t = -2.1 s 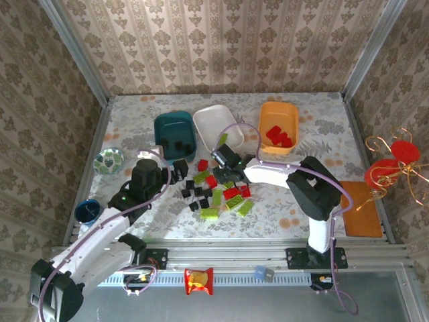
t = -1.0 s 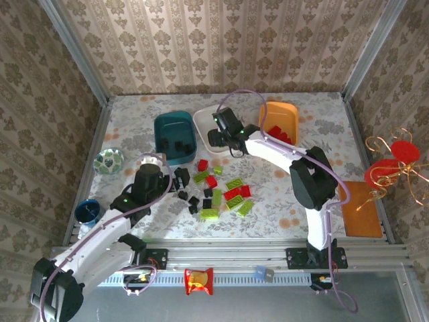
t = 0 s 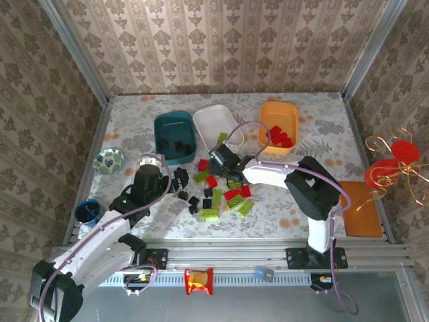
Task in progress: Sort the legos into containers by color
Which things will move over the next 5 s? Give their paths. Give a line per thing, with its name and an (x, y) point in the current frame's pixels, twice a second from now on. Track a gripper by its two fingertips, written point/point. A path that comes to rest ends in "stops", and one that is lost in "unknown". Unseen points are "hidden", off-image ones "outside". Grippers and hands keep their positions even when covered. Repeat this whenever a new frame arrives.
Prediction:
robot's left gripper: (161, 175)/(183, 172) (161, 175)/(183, 172) (161, 175)/(183, 172) (160, 178)/(183, 175) (161, 182)/(181, 179) (164, 185)/(180, 183) (164, 187)/(172, 185) (183, 163)/(189, 162) (211, 131)/(217, 131) (208, 126)/(226, 126) (189, 147)/(212, 149)
robot's right gripper: (214, 166)/(228, 168) (216, 170)/(225, 171) (221, 150)/(228, 150) (218, 132)/(230, 133) (219, 137)/(235, 137) (226, 150)/(242, 150) (229, 149)/(245, 149) (235, 153)/(251, 153) (243, 159)/(259, 160) (243, 169)/(259, 170) (218, 184)/(233, 180)

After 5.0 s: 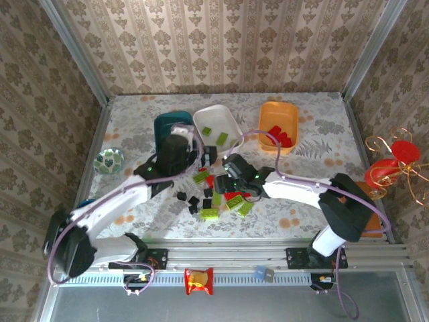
small red brick: (211, 181) hidden hidden hidden (271, 138) hidden hidden hidden hidden hidden hidden
robot's left gripper: (190, 146)/(213, 148) (158, 167)/(183, 166) (159, 169)/(183, 168) (161, 171)/(185, 169) (163, 172)/(187, 171) (177, 178)/(199, 180) (189, 177)/(205, 182) (193, 176)/(204, 181) (196, 181)/(202, 183) (206, 151)/(212, 153) (211, 133)/(217, 134)
robot's right gripper: (219, 184)/(234, 180) (205, 184)/(217, 180) (214, 180)/(220, 178) (259, 140)/(265, 141) (270, 126)/(284, 131) (254, 134)/(271, 137) (258, 140)/(275, 144) (259, 142)/(276, 145) (260, 141)/(278, 145) (261, 145)/(279, 149) (259, 152)/(276, 155)

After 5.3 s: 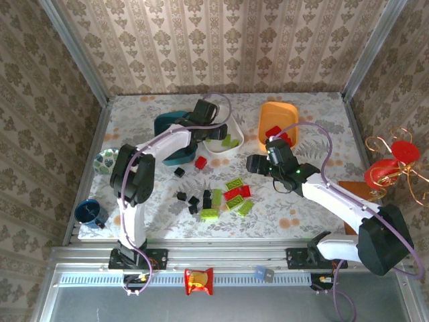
long green brick: (234, 202) hidden hidden hidden hidden hidden (219, 139) stops
robot's left gripper: (208, 129)/(223, 130) (201, 146)/(223, 151) (184, 167)/(207, 171) (180, 168)/(203, 171) (178, 169)/(201, 171) (174, 172)/(196, 173) (164, 176)/(187, 175) (166, 182)/(187, 180) (171, 176)/(188, 177) (177, 169)/(186, 169) (177, 163)/(186, 164)
robot's right gripper: (251, 161)/(268, 163) (235, 188)/(252, 185) (229, 208)/(246, 199) (227, 206)/(243, 196) (229, 208)/(240, 199) (223, 165)/(236, 160) (214, 130)/(228, 129) (215, 136)/(234, 133) (220, 147)/(239, 144) (222, 144)/(241, 141) (228, 152)/(247, 150)

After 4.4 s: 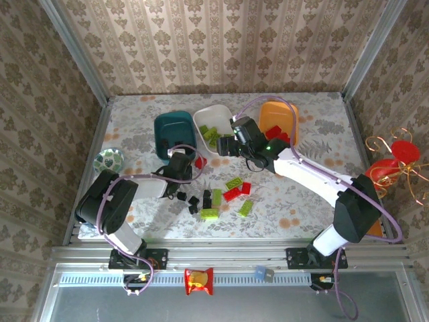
small black brick: (182, 196) (182, 196) (182, 196) (182, 196) (182, 196) hidden hidden hidden hidden hidden (179, 154)
small black brick: (193, 209) (193, 209) (193, 209) (193, 209) (193, 209) (193, 209) (191, 214) (190, 217) (190, 217) (190, 217) hidden
robot's left gripper: (175, 170)/(187, 170) (178, 171)/(187, 172) (169, 133)/(177, 131) (167, 138)/(183, 133) (172, 150)/(195, 147) (172, 191)/(190, 190) (176, 197)/(188, 197) (179, 188)/(185, 188) (167, 142)/(173, 140) (168, 143)/(186, 139) (176, 203)/(195, 205)
robot's right gripper: (221, 143)/(240, 141) (226, 150)/(245, 147) (234, 159)/(253, 158) (237, 170)/(256, 168) (235, 176)/(254, 174) (235, 176)/(254, 174) (236, 176)/(254, 173) (236, 175)/(255, 172) (237, 174)/(256, 171) (238, 173)/(258, 171) (240, 176)/(260, 174)

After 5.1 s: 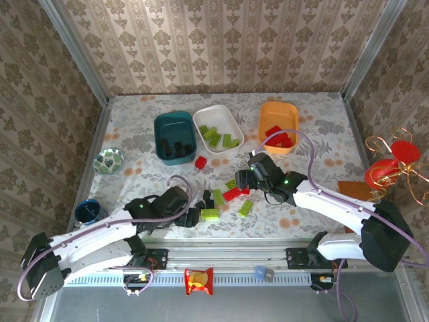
robot's left gripper: (175, 211)/(194, 214) (179, 217)/(195, 220) (184, 216)/(190, 217) (172, 154)/(179, 153) (167, 143)/(179, 140) (175, 130)/(198, 127) (170, 163)/(193, 162) (167, 169)/(190, 167) (167, 169)/(190, 167) (167, 175)/(189, 173) (172, 180)/(194, 178)
robot's right gripper: (240, 176)/(260, 173) (241, 174)/(261, 172) (242, 174)/(262, 172) (242, 175)/(262, 173) (242, 176)/(262, 174) (240, 179)/(259, 177) (224, 176)/(242, 171) (224, 184)/(242, 178) (229, 184)/(242, 178) (217, 136)/(230, 133) (215, 131)/(233, 129)

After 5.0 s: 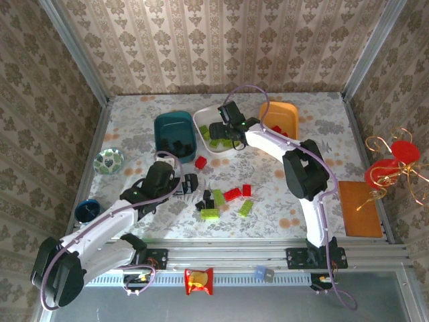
small red brick: (247, 191) (247, 191) (247, 191) (247, 191) (247, 191) (247, 191) (247, 191) hidden hidden hidden (271, 135)
small black brick: (206, 195) hidden hidden hidden hidden hidden hidden (184, 140) stops
robot's left gripper: (172, 179)/(194, 178) (195, 193)/(208, 196) (202, 190)/(210, 193) (202, 188)/(206, 190) (167, 130)/(172, 130) (165, 133)/(180, 130) (182, 147)/(204, 147) (177, 163)/(200, 163) (177, 166)/(199, 167) (178, 169)/(200, 170) (180, 173)/(201, 174)
robot's right gripper: (215, 131)/(233, 129) (224, 146)/(243, 144) (232, 153)/(250, 152) (234, 152)/(253, 151) (237, 156)/(255, 155) (238, 165)/(256, 164) (241, 183)/(257, 182) (243, 189)/(256, 188) (247, 186)/(254, 186) (270, 132)/(277, 134) (271, 125)/(286, 130)

